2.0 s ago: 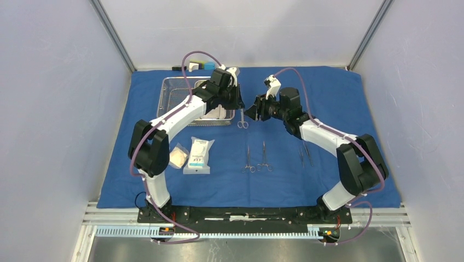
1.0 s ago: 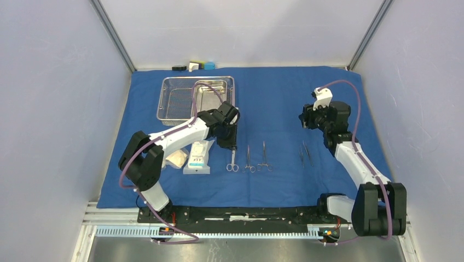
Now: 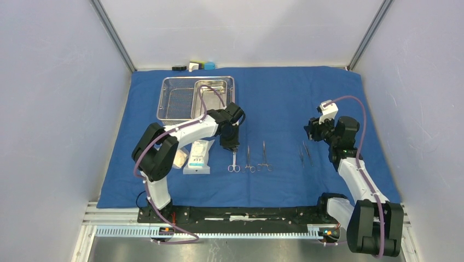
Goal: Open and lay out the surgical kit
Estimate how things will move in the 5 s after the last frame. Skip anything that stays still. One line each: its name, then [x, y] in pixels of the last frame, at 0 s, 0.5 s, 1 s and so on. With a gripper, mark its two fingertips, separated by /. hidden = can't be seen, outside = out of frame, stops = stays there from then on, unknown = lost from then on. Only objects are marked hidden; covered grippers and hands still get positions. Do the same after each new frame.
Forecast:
robot's left gripper: [235, 150]/[237, 150] [234, 151]/[236, 151] [234, 151]/[236, 151] [234, 153]/[236, 153] [234, 152]/[237, 152] [230, 151]/[241, 150] [223, 125]/[242, 128] [214, 109]/[232, 114] [205, 99]/[223, 101] [205, 94]/[222, 97] [205, 91]/[221, 93]
robot's right gripper: [304, 126]/[314, 122] [306, 126]/[315, 123] [306, 126]/[315, 123] [306, 127]/[315, 124] [306, 127]/[315, 125] [306, 127]/[315, 124] [305, 122]/[318, 117] [299, 118]/[312, 111] [291, 122]/[306, 110] [288, 127]/[301, 113] [288, 129]/[301, 114]

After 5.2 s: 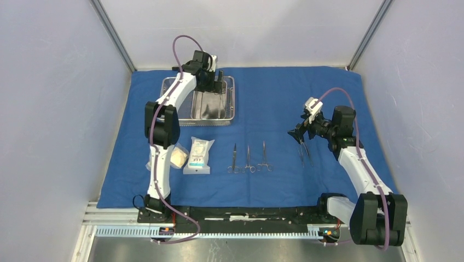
small steel tray: [210, 100] [210, 100] [210, 100] [210, 100] [203, 100] [199, 100] stops
robot's left gripper: [206, 91]/[221, 93] [207, 95]/[222, 96] [207, 96]/[223, 98] [207, 96]/[223, 99] [205, 100]/[214, 102] [208, 102]/[209, 102] [206, 102]/[206, 102] [200, 103]/[202, 103] [206, 96]/[212, 98] stops

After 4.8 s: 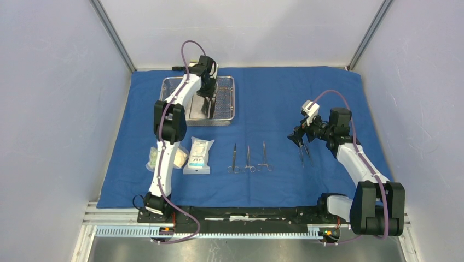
robot's left gripper: [206, 98]/[211, 99] [207, 98]/[208, 98] [205, 101]/[206, 101] [202, 103]/[203, 103] [204, 96]/[208, 97] [206, 99]/[211, 101] [206, 100]/[209, 100] [205, 99]/[207, 100] [204, 95]/[205, 96] [200, 102]/[206, 105] [199, 108]/[204, 110]

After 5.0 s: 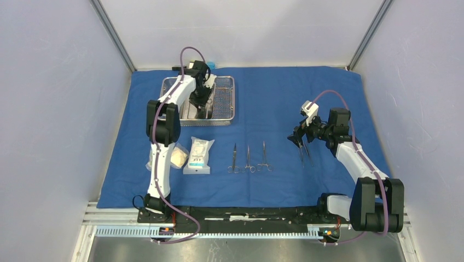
robot's left gripper: [199, 108]/[204, 110] [202, 109]/[202, 109] [202, 100]/[202, 100] [198, 100]/[201, 102] [193, 103]/[197, 105] [195, 106]/[197, 107] [196, 106]/[196, 106] [196, 105]/[196, 105] [195, 101]/[196, 101] [199, 99]/[206, 101] [204, 99]/[208, 101]

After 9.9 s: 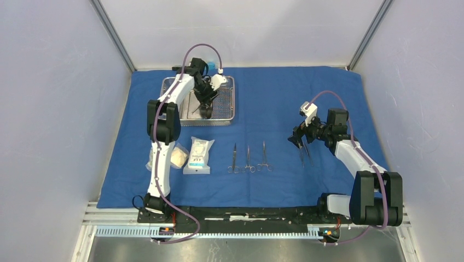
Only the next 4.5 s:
robot's left gripper: [206, 99]/[210, 106] [210, 103]/[210, 103] [209, 103]/[209, 103] [199, 90]/[203, 95] [194, 87]/[203, 92] [191, 86]/[201, 89] [194, 89]/[200, 91] [198, 94]/[199, 94] [197, 96]/[198, 97] [195, 89]/[195, 89]

